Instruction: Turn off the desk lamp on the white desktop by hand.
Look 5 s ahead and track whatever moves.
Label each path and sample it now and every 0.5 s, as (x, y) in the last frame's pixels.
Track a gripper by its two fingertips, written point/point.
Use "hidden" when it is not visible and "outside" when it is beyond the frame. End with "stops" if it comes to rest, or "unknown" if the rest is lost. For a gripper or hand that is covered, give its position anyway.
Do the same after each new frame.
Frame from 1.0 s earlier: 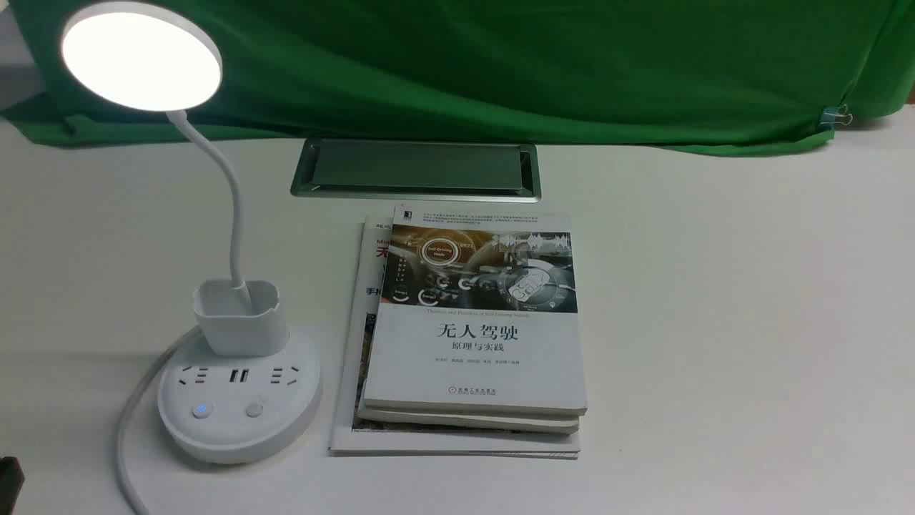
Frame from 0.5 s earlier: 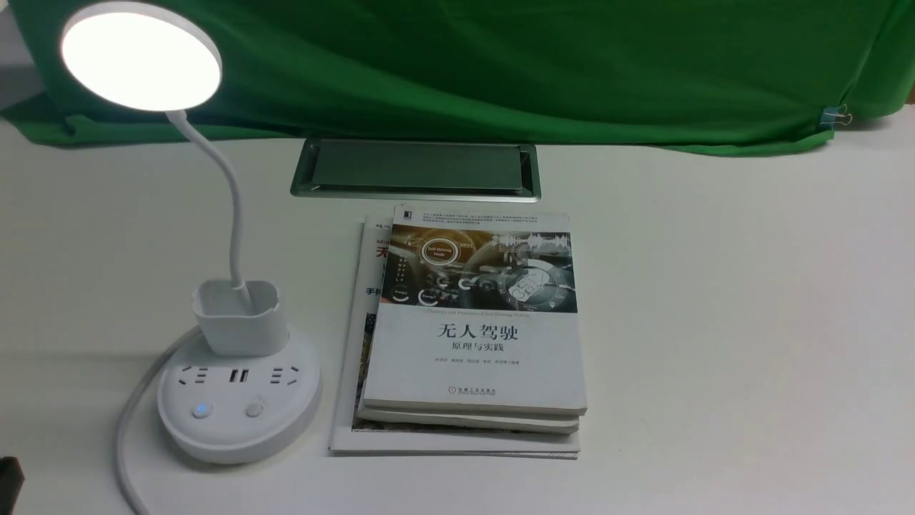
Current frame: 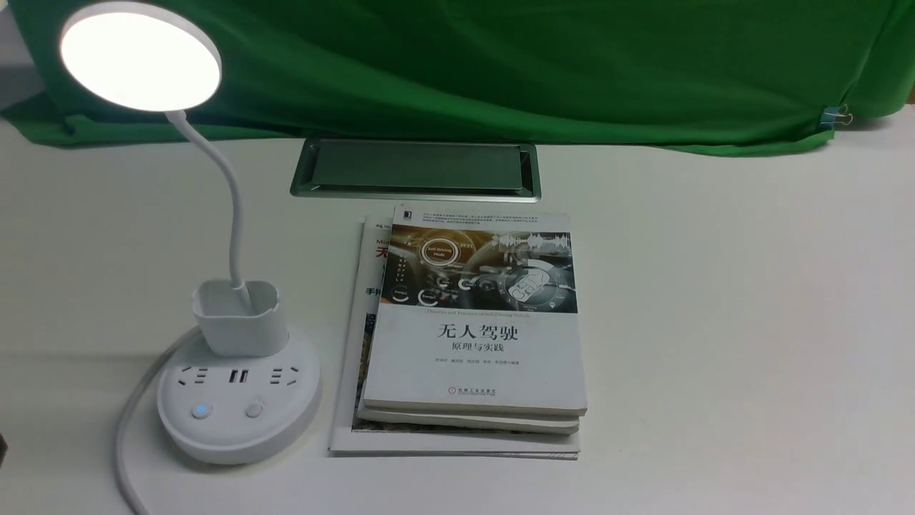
robot's left gripper: outside outside outside (63, 308)/(63, 308) (214, 392)/(215, 392) (257, 394)/(257, 394) (269, 389)/(270, 389) (263, 398)/(263, 398) (255, 390)/(256, 390) (240, 325)/(241, 325) (9, 327)/(11, 327)

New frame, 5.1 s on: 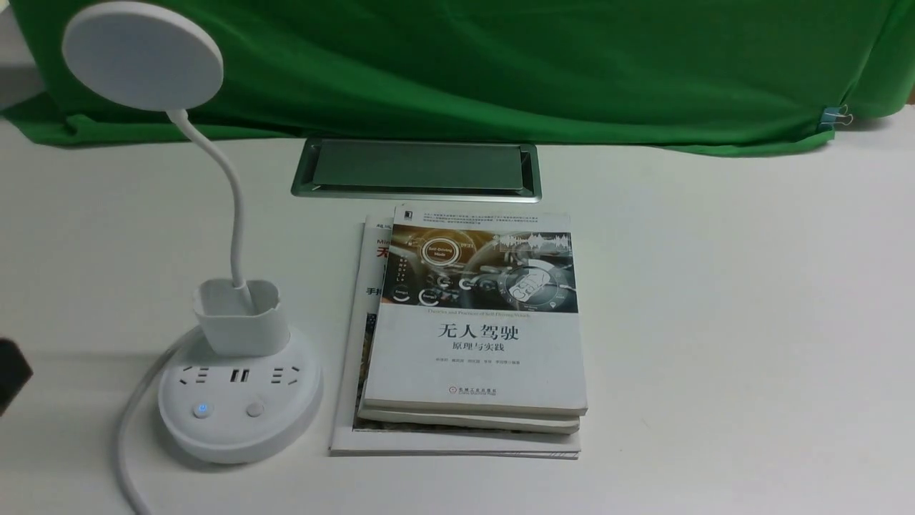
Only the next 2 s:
robot's left gripper: outside (20, 381)/(23, 383) outside (21, 453)/(24, 454) (22, 454)/(25, 454)

